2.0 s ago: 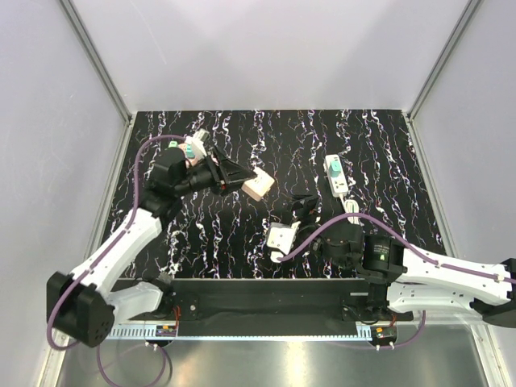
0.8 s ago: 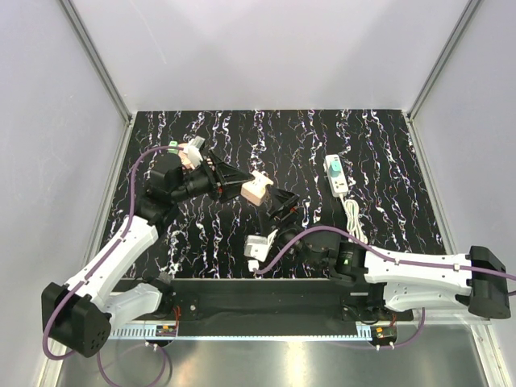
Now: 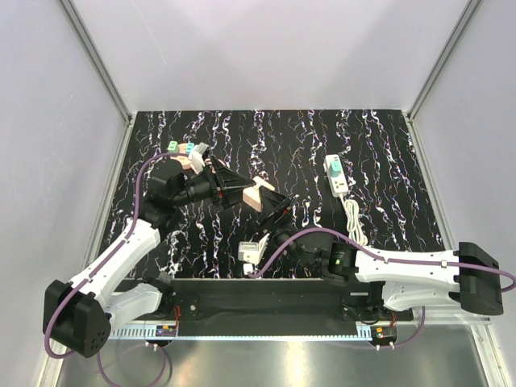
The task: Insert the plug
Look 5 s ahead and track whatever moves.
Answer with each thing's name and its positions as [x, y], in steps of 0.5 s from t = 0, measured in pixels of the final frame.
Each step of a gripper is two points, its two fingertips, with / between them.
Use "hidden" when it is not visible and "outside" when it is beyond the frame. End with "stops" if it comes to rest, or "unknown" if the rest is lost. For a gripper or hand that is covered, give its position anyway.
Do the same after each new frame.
pink cube plug adapter: [259, 194] [261, 197] hidden [335, 185] [340, 179] [345, 176] [347, 177] [346, 177] stops
robot's left gripper: [252, 193]/[255, 182] [255, 196]/[259, 183] [225, 169]/[241, 158] [185, 178]/[212, 175] [190, 187]/[216, 186] [193, 189]/[219, 189] [197, 191]/[221, 191] stops
robot's right gripper: [257, 206]/[259, 188] [260, 205]/[261, 192] [273, 182]/[286, 164] [324, 182]/[342, 181] [331, 177]/[348, 178] [339, 174]/[355, 174] [339, 176]/[355, 176] [338, 176]/[353, 176] [337, 177]/[352, 177] stops

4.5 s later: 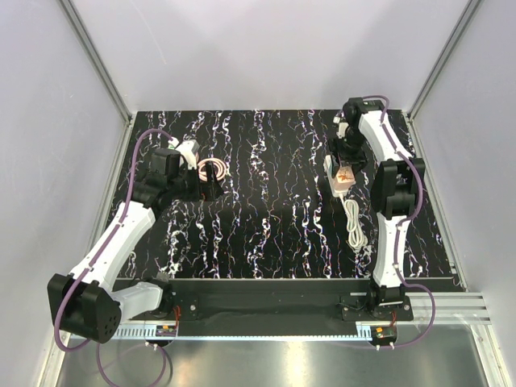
robot's right gripper: [335, 177]/[351, 177] [334, 178]/[350, 178] [335, 180]/[350, 179] [334, 179]/[350, 178] [334, 180]/[350, 178] [333, 179]/[351, 177] [335, 178]/[358, 176] [346, 185]/[348, 185] [346, 177]/[347, 177] stops

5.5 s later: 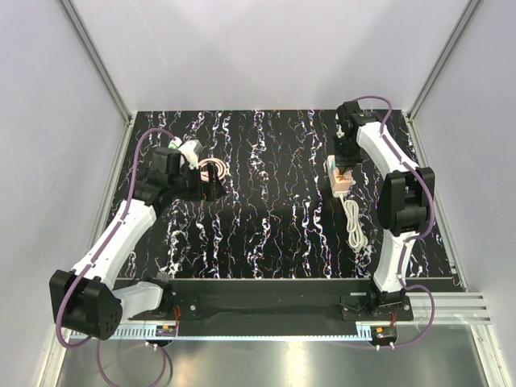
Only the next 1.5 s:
robot's left gripper: [201, 192]/[225, 192] [201, 192]/[225, 192] [201, 192]/[225, 193] [206, 182]/[227, 186]
robot's right gripper: [341, 174]/[341, 174] [342, 175]/[342, 175] [338, 164]/[341, 164] [320, 166]/[345, 170]

